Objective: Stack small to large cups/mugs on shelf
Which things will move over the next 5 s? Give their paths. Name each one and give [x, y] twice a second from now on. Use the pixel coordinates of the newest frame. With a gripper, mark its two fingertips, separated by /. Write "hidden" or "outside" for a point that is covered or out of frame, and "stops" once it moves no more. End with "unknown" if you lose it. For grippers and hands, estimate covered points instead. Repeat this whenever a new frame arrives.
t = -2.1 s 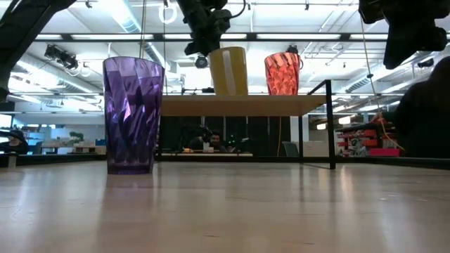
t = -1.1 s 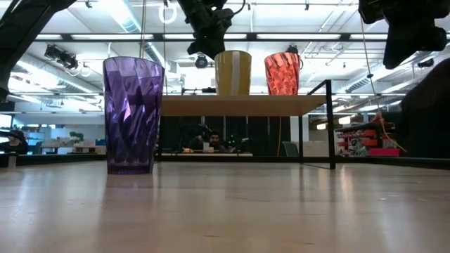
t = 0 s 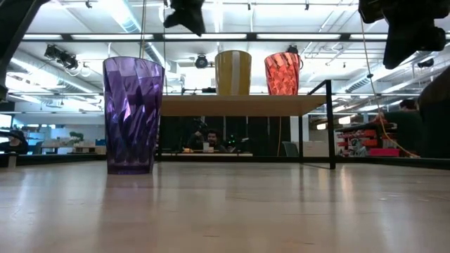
purple faceted tumbler: [132, 115] [132, 115] [132, 115] [132, 115] [132, 115] [132, 115] [132, 115] [132, 115] [132, 115] [147, 85] [173, 12]
robot's left gripper: [202, 36]/[205, 33] [189, 8]/[191, 4] outside outside [86, 32]/[88, 30] [125, 57]/[131, 53] [119, 82]/[125, 78] [123, 89]/[128, 85] [124, 88]/[127, 86] [137, 70]/[138, 70] outside

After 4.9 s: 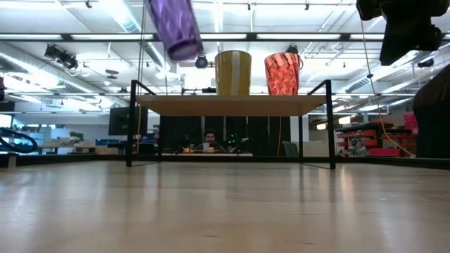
purple faceted tumbler: [173, 14] [173, 1] [178, 26] [183, 51] [184, 59] [184, 61] [184, 61] [184, 61] [184, 62] stops
robot's left gripper: [152, 1]/[152, 0] outside [158, 25]/[158, 24] [169, 41]/[169, 41] [170, 47]/[170, 47] [170, 48]/[170, 48] [170, 47]/[170, 47] [171, 48]/[171, 48] [172, 52]/[172, 52] stops

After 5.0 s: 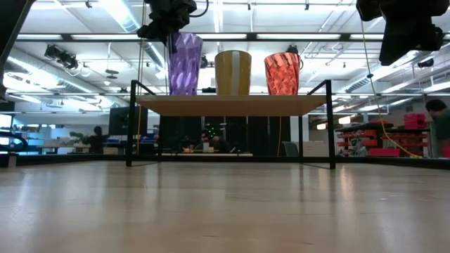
robot's left gripper: [172, 53]/[174, 52] [171, 54]/[176, 51] [170, 45]/[175, 41] outside outside outside outside outside outside outside outside
robot's right gripper: [383, 62]/[385, 66] [383, 62]/[385, 66] [383, 62]/[385, 66] [384, 62]/[386, 66] [392, 61]/[394, 65] [407, 58]/[408, 62] [377, 20]/[377, 27] outside outside outside outside

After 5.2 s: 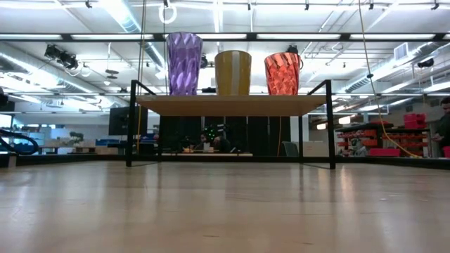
robot's left gripper: outside outside outside outside outside outside outside outside [118, 18]/[116, 12] [122, 30]/[120, 24] [125, 50]/[123, 44]
robot's right gripper: outside outside outside outside outside outside outside outside outside outside/[353, 2] [349, 13]/[347, 19]

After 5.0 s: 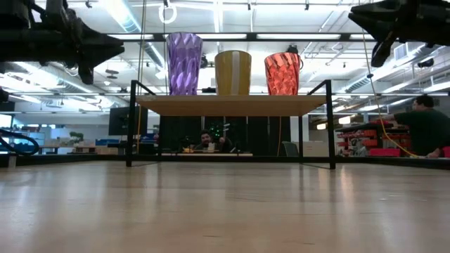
robot's left gripper: [125, 50]/[123, 44] [124, 69]/[123, 64] stops
robot's right gripper: [349, 13]/[347, 19] [344, 44]/[342, 48] stops

